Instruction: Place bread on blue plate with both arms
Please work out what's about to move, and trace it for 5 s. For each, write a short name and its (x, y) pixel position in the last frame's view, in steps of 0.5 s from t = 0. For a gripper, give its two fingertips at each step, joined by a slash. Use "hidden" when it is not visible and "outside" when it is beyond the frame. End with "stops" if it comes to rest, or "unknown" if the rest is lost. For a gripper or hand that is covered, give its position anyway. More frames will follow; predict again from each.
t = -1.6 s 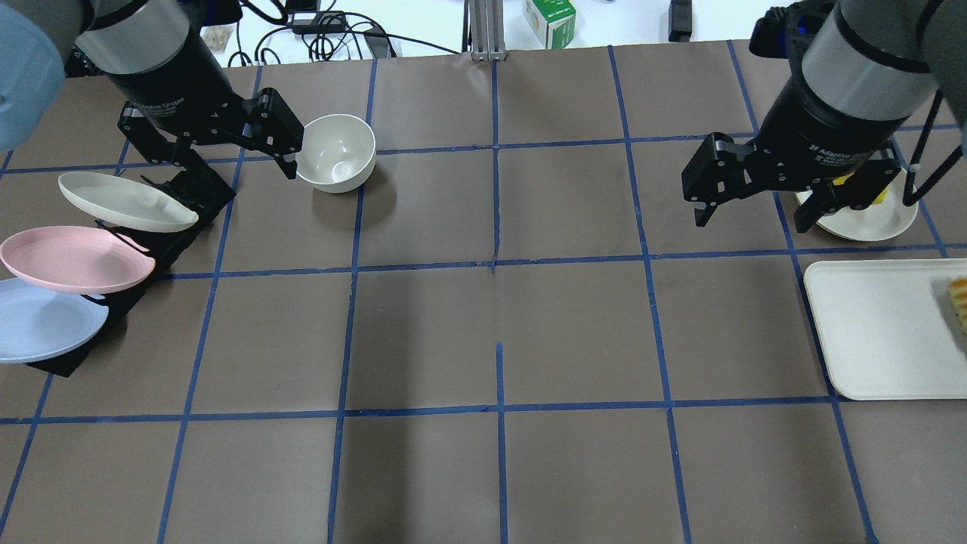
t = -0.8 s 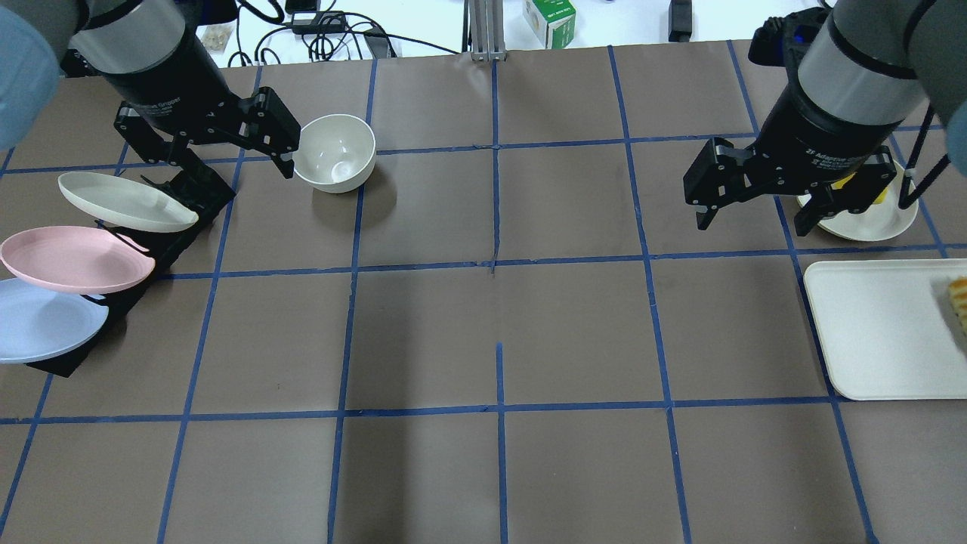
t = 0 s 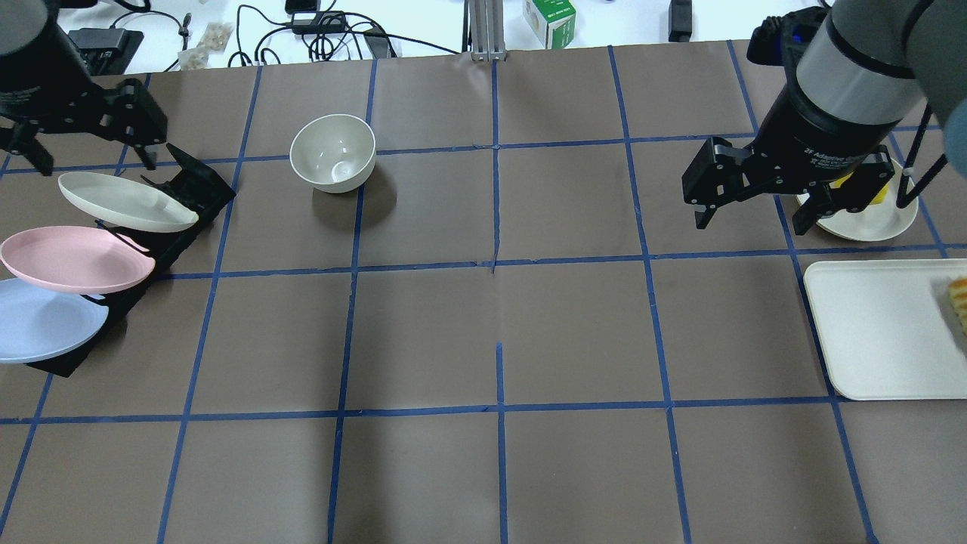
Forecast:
blue plate: (33, 320) (33, 320) (33, 320) (33, 320) (33, 320) (33, 320) (33, 320) (33, 320) (30, 318) (22, 318) (7, 322)
robot's left gripper: (58, 175)/(153, 169) outside outside outside outside outside outside outside outside outside outside
robot's right gripper: (702, 223)/(792, 228) (700, 222)/(791, 228) (700, 219)/(789, 226) (753, 206)/(842, 217) (915, 211)/outside outside outside outside outside (957, 301)/outside (953, 306)/outside

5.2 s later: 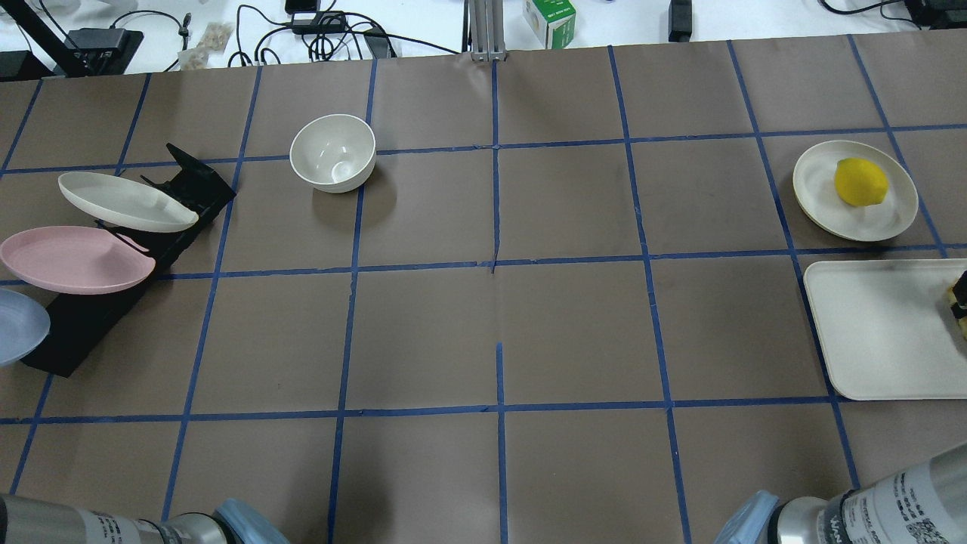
blue plate: (0, 323) hidden hidden (141, 199) (225, 206) (364, 216) (469, 233) (495, 253) stops
striped golden bread: (962, 310) hidden hidden (907, 274) (858, 269) (777, 263) (690, 259) (605, 256) (547, 258) (512, 263) (497, 265)
robot's left gripper: outside outside outside outside (191, 192)/(191, 192) (350, 214)/(350, 214) (424, 248)/(424, 248) (445, 263)/(445, 262) (412, 244)/(447, 233) (347, 198)/(401, 186) (285, 187)/(354, 175)
robot's right gripper: (961, 311)/outside outside outside (919, 255)/(928, 255) (837, 234)/(846, 234) (773, 227)/(781, 228) (676, 227)/(683, 228) (597, 225)/(604, 225) (536, 233)/(543, 234) (510, 237)/(516, 238) (495, 244)/(503, 245)

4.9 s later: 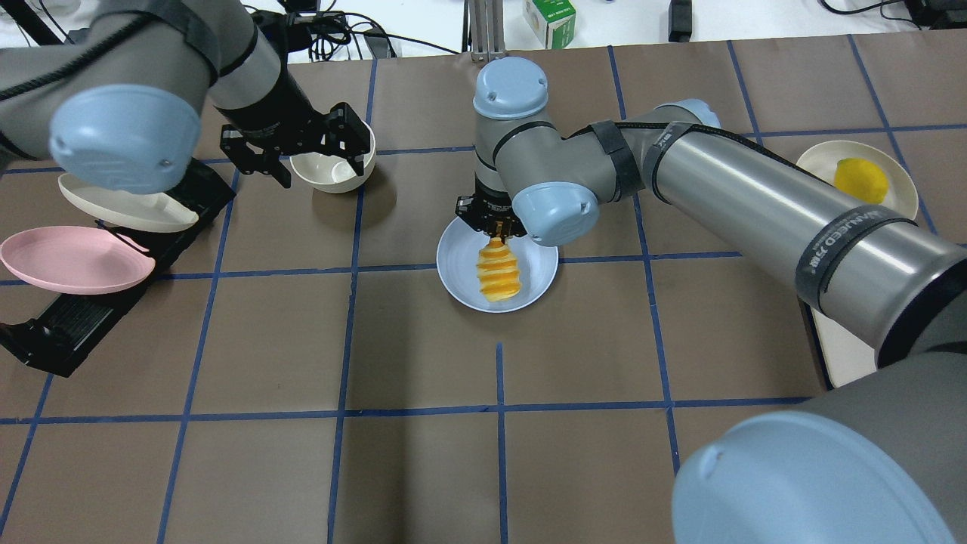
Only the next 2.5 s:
striped golden bread: (499, 266) (483, 261) stops
robot's left gripper: (291, 187)/(358, 174) (255, 187)/(331, 176) stops
robot's right gripper: (496, 243)/(503, 244) (481, 236)/(521, 242) (498, 210)/(553, 219) (592, 175)/(655, 180) (651, 163)/(724, 163) (661, 165)/(744, 168)

